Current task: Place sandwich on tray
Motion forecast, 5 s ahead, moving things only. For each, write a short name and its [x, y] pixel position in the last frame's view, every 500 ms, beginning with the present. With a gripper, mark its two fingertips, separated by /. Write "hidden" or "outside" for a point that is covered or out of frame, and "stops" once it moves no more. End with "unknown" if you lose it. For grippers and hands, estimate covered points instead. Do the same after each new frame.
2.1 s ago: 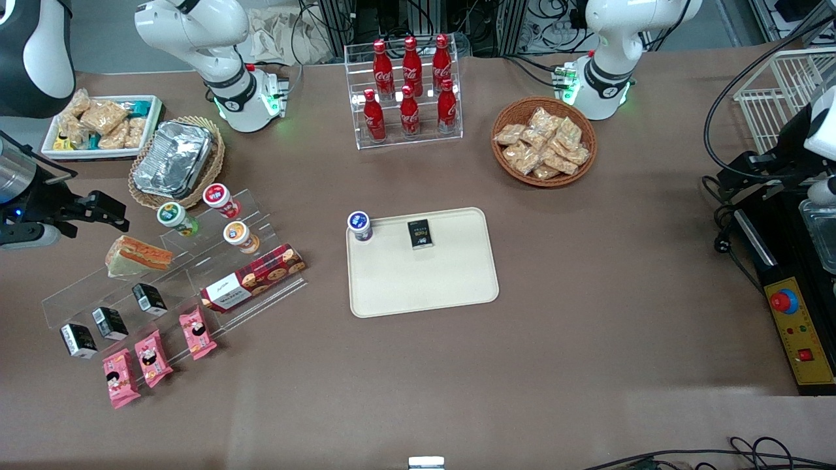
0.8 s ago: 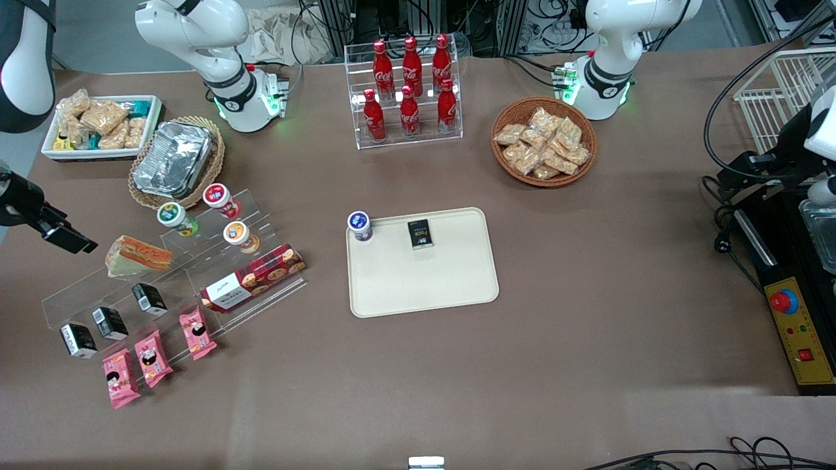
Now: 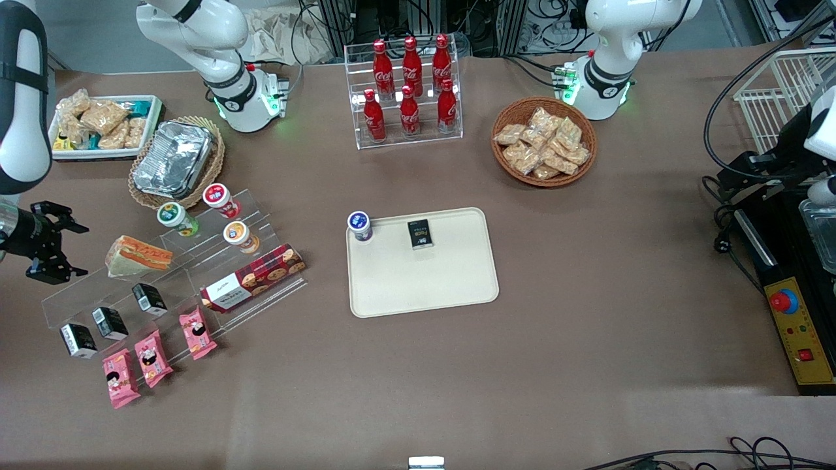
wrapped triangular sandwich: [136, 256] [136, 256] [136, 256] [135, 257] [128, 260] [97, 263] [106, 261] [165, 265] [271, 267] [370, 269] [412, 277]
gripper: [85, 234]/[83, 273] [111, 242]/[103, 279] [127, 243]/[118, 278] [136, 250]/[128, 276] [126, 259]/[122, 273] [91, 268]/[90, 276] [102, 266]/[105, 272] [161, 266]/[168, 269] [268, 247]/[277, 246] [369, 250]/[377, 246] [404, 276]/[408, 270]

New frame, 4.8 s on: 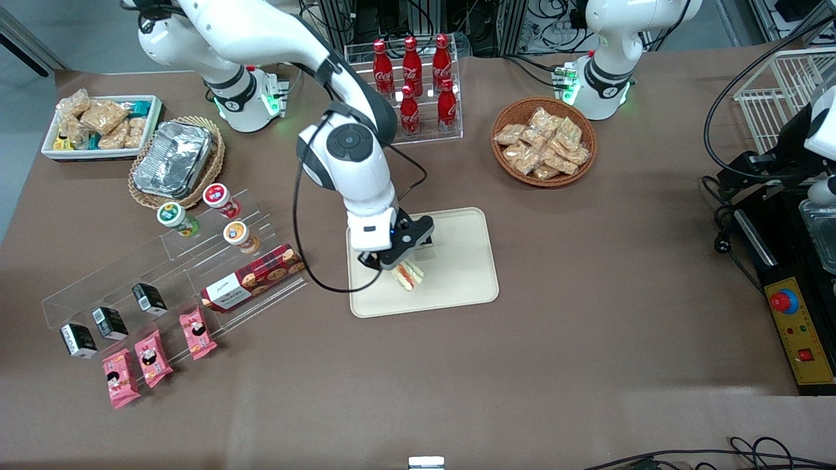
wrapped triangular sandwich: [406, 274] [419, 282] [428, 287] [424, 288] stops
gripper: [390, 265]/[396, 260] [417, 288]/[420, 282] [427, 289]/[428, 283] [425, 292]/[426, 281] [421, 299]/[426, 269] [423, 300]/[428, 270] [420, 295]/[431, 262] [333, 313]/[359, 278] [239, 297]/[275, 269] [107, 262]/[158, 244] [67, 232]/[119, 224]

